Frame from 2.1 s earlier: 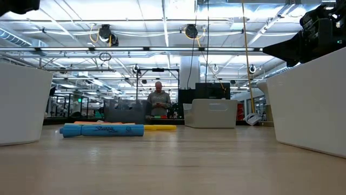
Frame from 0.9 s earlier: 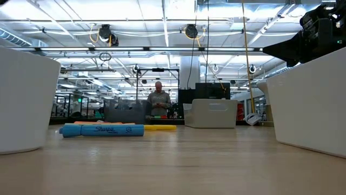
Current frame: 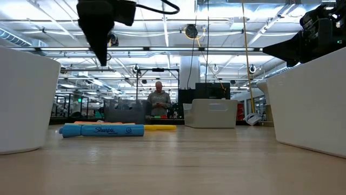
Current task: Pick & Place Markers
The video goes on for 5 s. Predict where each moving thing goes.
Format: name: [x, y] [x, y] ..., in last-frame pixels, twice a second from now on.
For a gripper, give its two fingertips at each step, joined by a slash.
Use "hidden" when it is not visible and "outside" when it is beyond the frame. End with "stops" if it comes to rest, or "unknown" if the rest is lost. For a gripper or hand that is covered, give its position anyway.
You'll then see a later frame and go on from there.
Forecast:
orange highlighter: [96, 125] [96, 125] [96, 125] [96, 125] [96, 125] [92, 101] [88, 78] [59, 57] [14, 38] hidden hidden
robot's left gripper: [107, 67]/[107, 65] [100, 99]/[96, 101] [92, 118]/[82, 118] [95, 120]/[87, 120] [90, 134]/[82, 136] [91, 134]/[88, 135] [93, 100]/[92, 100] [65, 27]/[66, 22] outside outside outside

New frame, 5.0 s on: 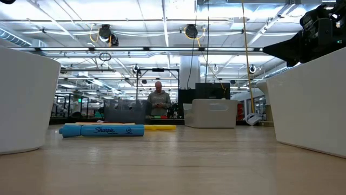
robot's left gripper: outside outside outside outside [30, 43]/[30, 20] [120, 97]/[117, 95] [125, 127]/[120, 132] [113, 131]/[111, 136] [108, 145]/[106, 153] [109, 148]/[109, 150] [111, 147]/[111, 150]

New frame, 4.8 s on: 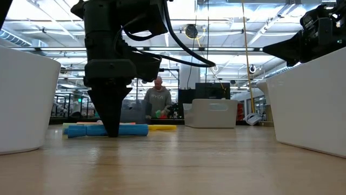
blue highlighter: [106, 131] [111, 103] [78, 40] [22, 5] hidden hidden hidden hidden hidden hidden hidden
robot's left gripper: [111, 147]/[111, 151] [117, 128]/[118, 129] [88, 35]/[90, 30] outside outside [42, 63]/[49, 50] [111, 75]/[114, 73] [112, 108]/[115, 105] [96, 124]/[98, 124] [88, 132]/[88, 133] [82, 136]/[82, 137]

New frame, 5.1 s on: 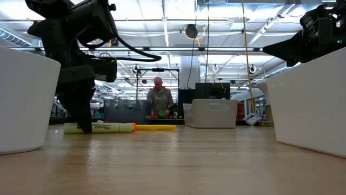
pale yellow-green highlighter: [98, 128] [90, 75] [82, 23] hidden hidden hidden hidden hidden hidden hidden hidden
orange highlighter: [107, 127] [107, 127] [107, 127] [106, 127] [105, 127] [106, 127] [107, 127] [105, 127] [102, 127] [98, 114] [70, 63]
robot's left gripper: [82, 136]/[83, 137] [89, 119]/[89, 119] [76, 32]/[76, 27] outside outside [95, 42]/[99, 27] [114, 95]/[116, 97] [110, 117]/[111, 120] [91, 137]/[93, 140] [93, 137]/[93, 138] [85, 59]/[86, 56]

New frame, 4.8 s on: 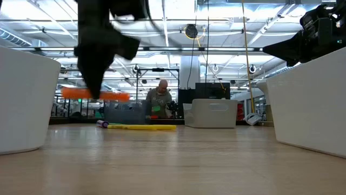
orange highlighter: [95, 95] [34, 15] hidden hidden hidden hidden hidden hidden hidden hidden hidden
purple highlighter: [103, 124] [103, 124] [103, 124] [103, 124] [103, 124] [103, 124] [101, 124] [98, 124] [94, 123] [83, 113] [60, 65]
dark gray bin: [128, 112] [128, 112] [128, 112] [128, 112] [128, 112] [128, 112] [128, 112] [128, 112] [133, 112] [150, 112] [150, 112]
robot's left gripper: [91, 101]/[91, 100] [18, 21]/[21, 15] outside [42, 60]/[52, 60] [95, 92]/[103, 94] [93, 113]/[106, 115] [96, 121]/[111, 121] [81, 126]/[96, 128] [82, 129]/[87, 129] [74, 116]/[78, 116] [37, 69]/[42, 65]

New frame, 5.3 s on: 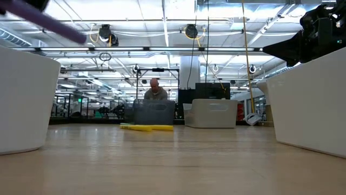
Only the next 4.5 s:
thin yellow highlighter: [136, 128] [136, 128] [136, 128] [136, 128] [136, 128] [136, 128] [136, 128] [136, 128] [132, 128] [129, 128]
robot's left gripper: outside outside outside outside outside [132, 49]/[138, 43] [150, 99]/[148, 98] [145, 123]/[138, 130] [140, 132]/[135, 135] [137, 135]/[137, 135]

